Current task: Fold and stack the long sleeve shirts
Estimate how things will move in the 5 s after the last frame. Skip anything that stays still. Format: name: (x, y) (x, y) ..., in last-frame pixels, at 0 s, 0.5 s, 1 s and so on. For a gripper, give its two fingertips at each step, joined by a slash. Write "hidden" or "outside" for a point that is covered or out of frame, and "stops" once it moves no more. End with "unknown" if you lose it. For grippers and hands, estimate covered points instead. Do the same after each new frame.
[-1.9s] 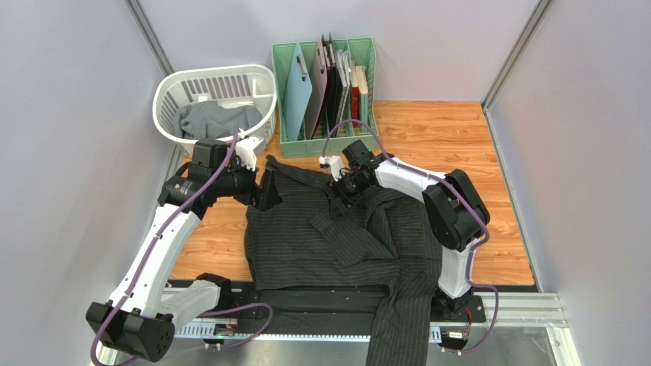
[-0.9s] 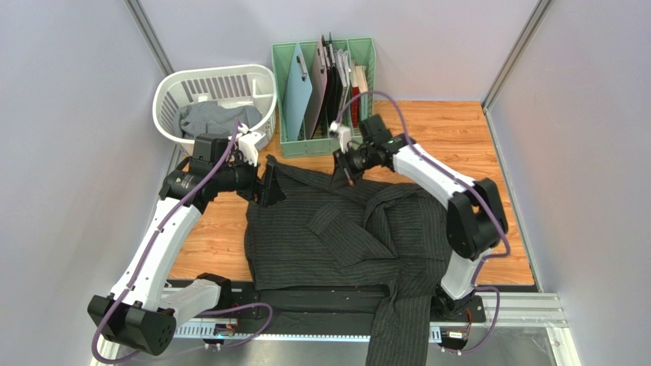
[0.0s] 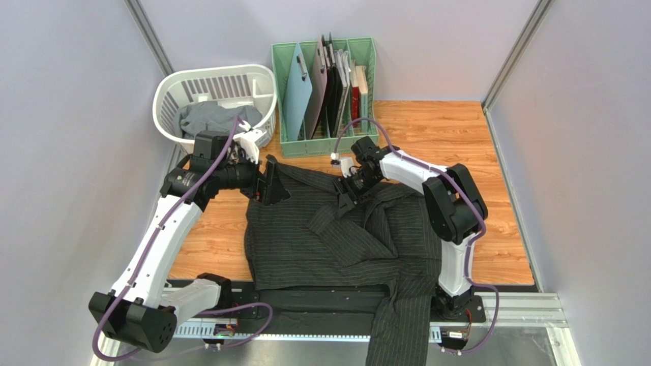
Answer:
robot's left gripper: (271, 184)/(289, 194) (271, 186)/(290, 196) (271, 181)/(289, 191) (271, 154)/(290, 167) (290, 142)/(306, 148) (307, 172)/(316, 151) (312, 190)/(322, 166) (321, 188)/(321, 188) (330, 181)/(330, 181) (319, 252)/(319, 252) (303, 275)/(303, 275)
robot's right gripper: (339, 217)/(349, 213) (332, 221)/(338, 219) (331, 188)/(331, 188) (390, 83)/(390, 83) (379, 125)/(379, 125) (354, 162)/(354, 162) (335, 183)/(335, 183) (331, 206)/(334, 198) (358, 210)/(370, 179) (345, 222)/(346, 191) (335, 241)/(324, 211)

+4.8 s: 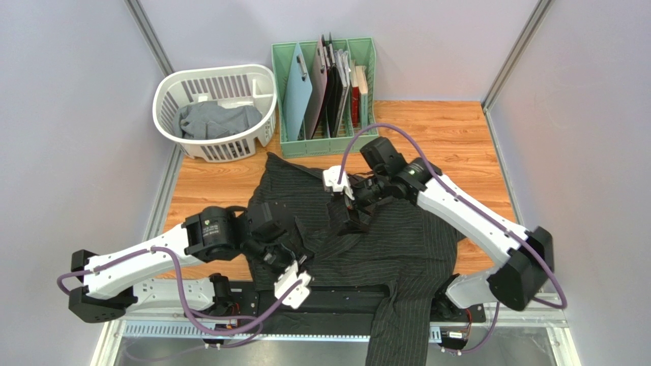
dark pinstriped long sleeve shirt: (354, 245) (354, 245) (354, 245) (356, 242) (359, 234) (360, 228) (360, 226) (360, 226) (358, 224) (356, 232) (354, 243)
robot's left gripper: (308, 271)/(308, 271) (304, 274)/(304, 274) (305, 271)/(305, 271) (287, 197)/(288, 217) (284, 156)/(285, 176) (290, 149)/(289, 164) (292, 151)/(291, 159) (291, 158)/(290, 162) (283, 156)/(283, 156) (275, 178)/(275, 178) (279, 198)/(279, 198)
robot's right gripper: (338, 234)/(332, 203) (331, 244)/(319, 217) (314, 240)/(313, 240) (362, 169)/(362, 169) (410, 89)/(410, 89) (427, 59)/(427, 59) (435, 56)/(435, 56) (436, 53)/(436, 53) (440, 52)/(440, 52) (452, 103)/(452, 103) (429, 174)/(429, 174)

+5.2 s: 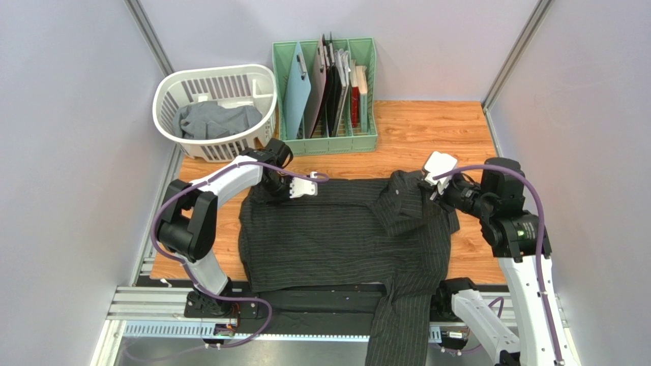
robot's left gripper: (278, 203)/(278, 205) (315, 169)/(321, 197) (343, 201)/(346, 221) (347, 221)/(347, 221) (325, 237)/(325, 237) (313, 213)/(313, 213) (315, 199)/(315, 199) (316, 185)/(316, 185) (316, 180)/(316, 180) (319, 150)/(319, 150) (335, 212)/(335, 212)
robot's right gripper: (421, 184)/(421, 184) (374, 202)/(374, 202) (351, 208)/(351, 208) (353, 207)/(355, 197) (400, 175)/(406, 164) (410, 177)/(413, 170) (411, 181)/(413, 175) (413, 185)/(415, 178) (420, 172)/(420, 172) (436, 169)/(436, 169) (443, 186)/(448, 176)

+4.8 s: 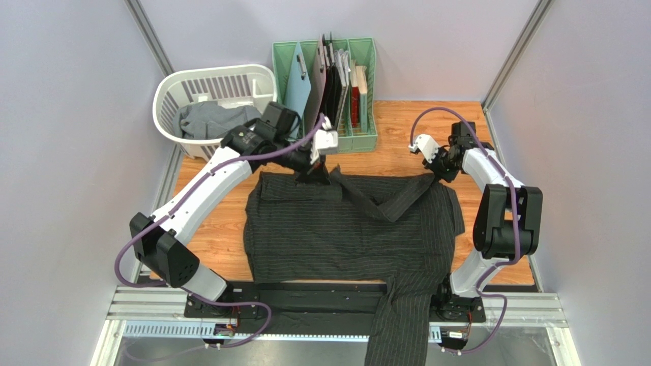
robot's left gripper: (331, 184)/(331, 184) (332, 238)/(332, 238) (346, 263)/(346, 263) (332, 217)/(332, 217) (292, 191)/(295, 195) (271, 190)/(282, 204) (269, 194)/(280, 212) (270, 199)/(279, 217) (271, 203)/(271, 203) (274, 205)/(274, 205) (268, 201)/(276, 215)
robot's right gripper: (439, 177)/(439, 176) (444, 177)/(453, 165) (422, 191)/(425, 189) (419, 194)/(430, 187) (418, 187)/(428, 180) (404, 191)/(413, 184) (404, 193)/(413, 187) (402, 189)/(413, 182) (411, 189)/(412, 188) (424, 194)/(424, 194) (431, 203)/(431, 202)

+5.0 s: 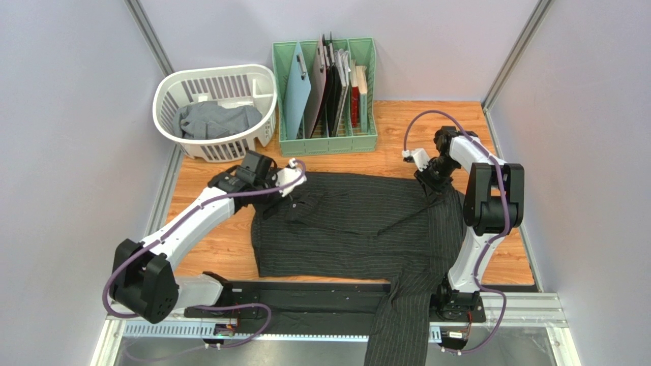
robot's left gripper: (269, 198)/(277, 212) (287, 206)/(297, 214) (294, 212)/(302, 217) (299, 206)/(299, 206) (297, 210)/(306, 214) (305, 213)/(305, 213) (295, 193)/(300, 197) (303, 216)/(309, 219) (306, 219)/(306, 219) (286, 197)/(286, 197) (277, 191)/(277, 191)

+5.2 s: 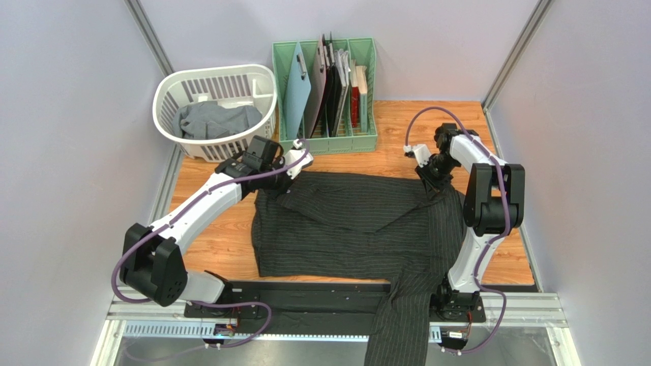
dark pinstriped long sleeve shirt: (361, 244) (361, 244) (361, 244) (361, 244) (361, 244) (361, 244) (361, 244) (360, 242) (354, 234) stops
robot's left gripper: (285, 191)/(285, 191) (290, 217)/(290, 217) (290, 196)/(296, 204) (288, 205)/(296, 212) (296, 210)/(297, 211) (285, 191)/(285, 191) (265, 182)/(271, 187) (271, 201)/(274, 204) (257, 190)/(260, 193) (262, 191)/(268, 205) (263, 238)/(265, 254)
robot's right gripper: (430, 199)/(430, 199) (432, 199)/(432, 199) (432, 199)/(432, 199) (432, 199)/(432, 199) (432, 199)/(432, 199) (432, 199)/(432, 199) (432, 195)/(432, 195) (430, 194)/(430, 194) (415, 173)/(415, 173) (424, 203)/(431, 188) (422, 277)/(418, 262)

